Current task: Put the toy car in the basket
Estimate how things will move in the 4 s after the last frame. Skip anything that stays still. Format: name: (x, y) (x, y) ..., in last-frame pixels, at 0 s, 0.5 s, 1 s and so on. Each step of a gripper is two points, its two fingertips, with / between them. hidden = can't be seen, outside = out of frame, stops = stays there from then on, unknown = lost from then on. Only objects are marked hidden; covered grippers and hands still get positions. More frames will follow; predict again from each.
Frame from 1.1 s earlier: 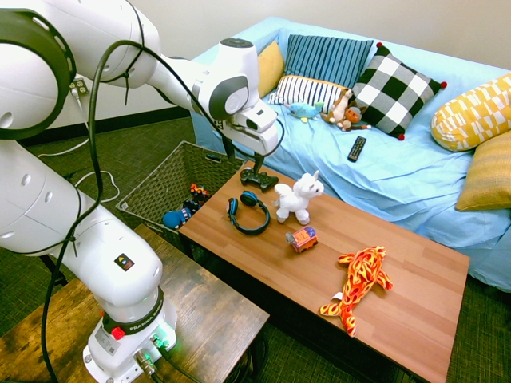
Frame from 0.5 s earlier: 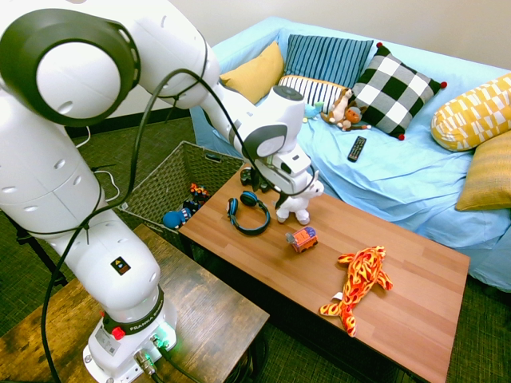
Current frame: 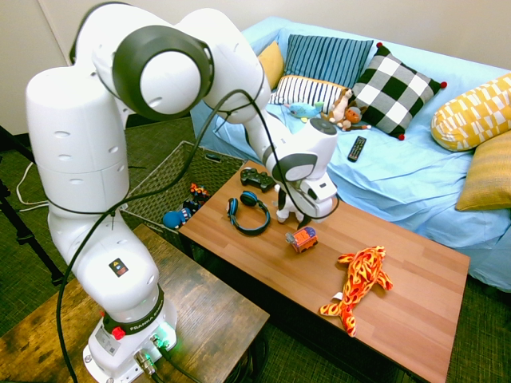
orange toy car: (302, 239) (302, 239) (302, 239) (301, 239) (287, 227) (236, 181) (192, 148) (168, 151) hidden
gripper: (299, 227)/(283, 209) (307, 245)/(293, 227) (310, 241)/(296, 225) (310, 242)/(299, 230) (308, 239)/(300, 230) (271, 198)/(262, 191) (180, 137)/(172, 136) (177, 147)/(167, 146) (183, 130)/(170, 128)

